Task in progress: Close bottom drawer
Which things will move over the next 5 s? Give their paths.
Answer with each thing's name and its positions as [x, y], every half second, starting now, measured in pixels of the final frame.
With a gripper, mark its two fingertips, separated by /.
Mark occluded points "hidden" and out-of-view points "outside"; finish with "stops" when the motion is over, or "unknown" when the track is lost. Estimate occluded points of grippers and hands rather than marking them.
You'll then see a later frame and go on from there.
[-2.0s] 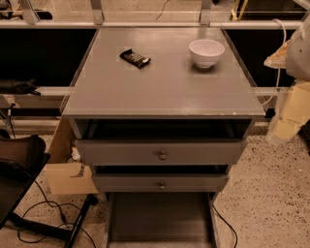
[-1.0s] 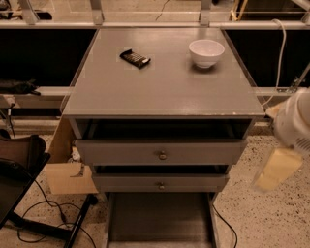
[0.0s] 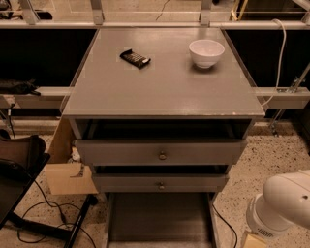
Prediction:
robot gripper with yellow fingers: [251, 204]/[240, 246] [245, 210]/[238, 246] [244, 212]/[236, 246] [235, 223]/[228, 246] outside outside outside outside outside outside outside

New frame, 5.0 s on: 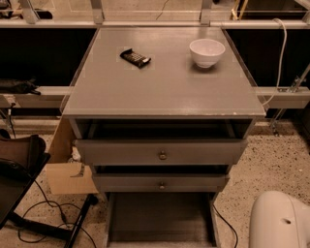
grey drawer with round knob: [161, 226] [161, 222] [161, 218] [160, 213] [160, 210] [160, 206] [160, 204] [160, 204] [160, 203] stops
robot gripper with yellow fingers: outside outside [184, 244]/[182, 246] [177, 236]/[175, 240] [173, 226]/[171, 231] [169, 219]/[168, 223] [167, 215]/[166, 218] [167, 215]/[166, 218] [168, 210]/[166, 227] [170, 206]/[167, 235] [169, 207]/[166, 229]

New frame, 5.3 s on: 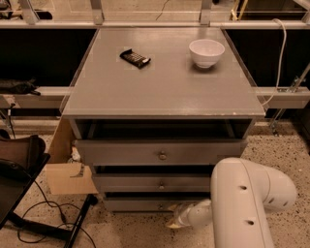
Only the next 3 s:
robot gripper with yellow fingers: [168, 208]/[166, 225] [172, 212]/[170, 219] [174, 207]/[173, 211] [165, 196]/[164, 199] [161, 192]/[160, 196] [165, 196]/[164, 200] [178, 214]/[177, 217]

